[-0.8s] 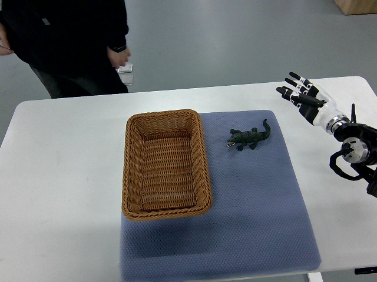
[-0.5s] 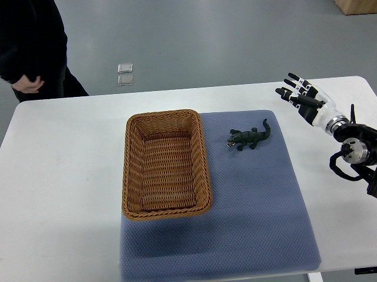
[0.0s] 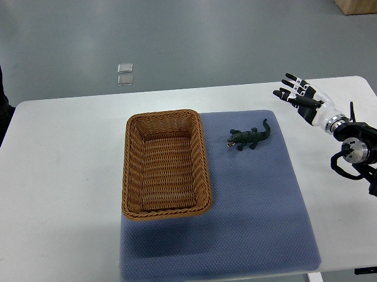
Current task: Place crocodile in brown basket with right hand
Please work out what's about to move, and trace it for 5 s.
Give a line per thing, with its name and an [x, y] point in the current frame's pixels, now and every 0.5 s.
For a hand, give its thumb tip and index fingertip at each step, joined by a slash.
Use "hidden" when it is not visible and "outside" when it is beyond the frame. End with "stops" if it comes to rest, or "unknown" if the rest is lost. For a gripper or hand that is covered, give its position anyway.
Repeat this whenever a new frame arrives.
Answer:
toy crocodile: [250, 137] [250, 137] [250, 137] [250, 137] [250, 137] [250, 137] [250, 137] [250, 136] [250, 129] [246, 110] [219, 85]
white and black robot hand: [274, 92]/[286, 75] [263, 93]/[272, 69] [250, 107]/[246, 76] [247, 132]/[220, 102] [258, 146]/[220, 123] [258, 154]/[223, 132] [256, 153]/[226, 133] [258, 148]/[233, 132] [256, 136]/[236, 124] [251, 116]/[232, 105] [227, 92]/[206, 82]

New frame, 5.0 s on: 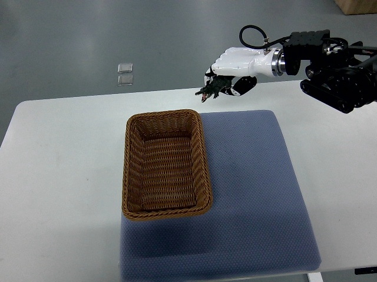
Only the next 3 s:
toy crocodile: [219, 85] [171, 121] [156, 150] [161, 163] [165, 173] stops
white and black robot hand: [227, 92]/[206, 82] [181, 126]/[157, 119] [167, 156]/[140, 149] [180, 141]/[149, 121] [197, 115]/[171, 81] [234, 93]/[239, 60] [253, 83]/[268, 60]

